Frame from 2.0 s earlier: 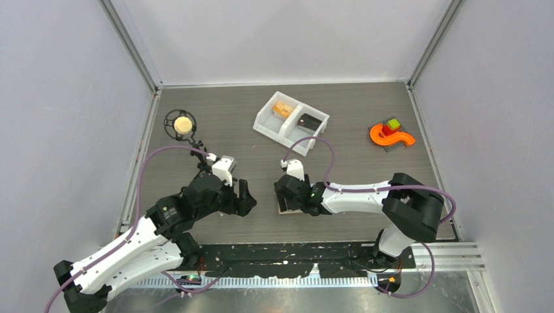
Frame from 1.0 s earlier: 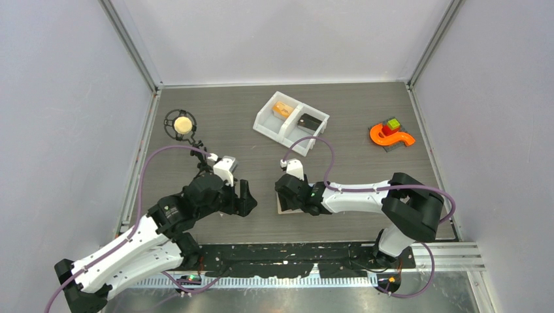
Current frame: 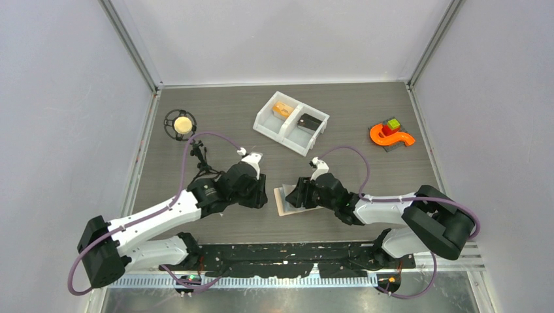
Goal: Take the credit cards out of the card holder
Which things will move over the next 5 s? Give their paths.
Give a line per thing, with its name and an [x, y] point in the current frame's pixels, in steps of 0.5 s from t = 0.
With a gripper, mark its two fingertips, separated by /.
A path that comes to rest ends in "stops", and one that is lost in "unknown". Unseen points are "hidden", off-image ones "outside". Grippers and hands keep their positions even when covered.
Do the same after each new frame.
orange credit card: hidden hidden hidden hidden [305, 198] [303, 198] [303, 198] [303, 198] [302, 198] [300, 199] [290, 196]
robot's left gripper: [259, 197]/[266, 199] [274, 188]/[277, 189] [282, 190]/[284, 191] [289, 190]/[290, 191] [301, 191]/[302, 191] [289, 194]/[294, 194] [291, 192]/[298, 192] [292, 195]/[299, 195] [297, 195]/[302, 194] [297, 196]/[298, 196] [290, 195]/[290, 195]
robot's right gripper: [287, 198]/[296, 197] [289, 198]/[298, 198] [290, 198]/[298, 198] [291, 197]/[302, 197] [307, 190]/[319, 189] [311, 191]/[319, 191] [310, 195]/[316, 194] stops

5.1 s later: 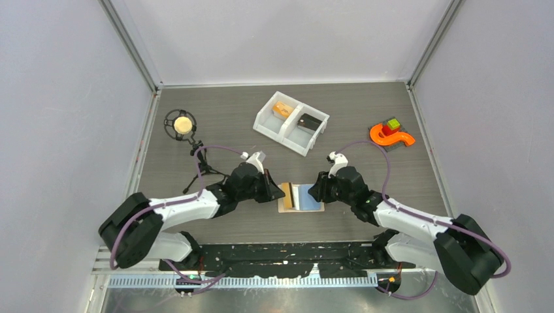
orange credit card: [287, 195] [281, 186] [273, 182] [268, 180] [270, 183] [274, 184] [279, 184] [276, 202] [272, 217] [273, 220] [277, 220]
robot's left gripper: [283, 193]/[284, 193] [275, 185]/[276, 185] [267, 180]/[267, 180] [261, 180]/[261, 180] [264, 184]/[264, 183] [258, 188]/[263, 180] [240, 185]/[252, 184] [256, 186]/[265, 197] [271, 203]/[275, 212] [279, 209]/[279, 209] [278, 208]/[278, 208]
robot's right gripper: [309, 191]/[315, 190] [304, 169]/[313, 165] [290, 193]/[296, 182] [282, 195]/[287, 182] [280, 197]/[282, 187] [282, 187]/[282, 187] [290, 189]/[290, 188] [285, 208]/[285, 208] [281, 218]/[281, 217] [283, 216]/[283, 216] [283, 214]/[285, 204]

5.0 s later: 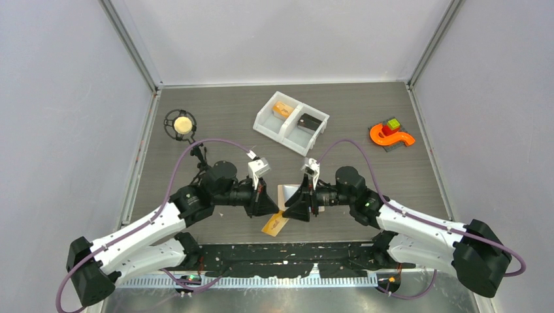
orange credit card: [276, 222] [283, 200] [281, 206] [280, 215] [278, 213] [277, 192] [278, 178] [279, 163] [283, 132] [286, 109] [285, 108]
robot's left gripper: [278, 209]/[278, 209] [275, 185]/[275, 185] [264, 185]/[271, 188] [270, 202]/[274, 208] [271, 208]/[271, 209] [266, 188]/[266, 188] [267, 176]/[267, 176] [251, 174]/[264, 177] [230, 175]/[251, 187] [216, 184]/[240, 197] [208, 183]/[233, 197]
robot's right gripper: [283, 214]/[285, 205] [284, 198]/[287, 191] [282, 201]/[282, 201] [279, 211]/[279, 211] [279, 210]/[279, 205] [289, 183]/[293, 176] [289, 174]/[291, 173] [296, 159]/[296, 159] [299, 123]/[299, 123] [293, 106]/[293, 106] [292, 105]/[292, 105]

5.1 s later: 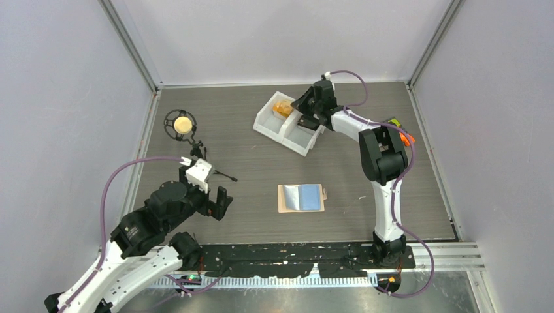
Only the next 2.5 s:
robot's right gripper: [292, 105]/[292, 106] [291, 106]/[291, 107] [292, 103]/[294, 105] [295, 101]/[298, 103] [299, 94]/[302, 97] [301, 119]/[312, 119]

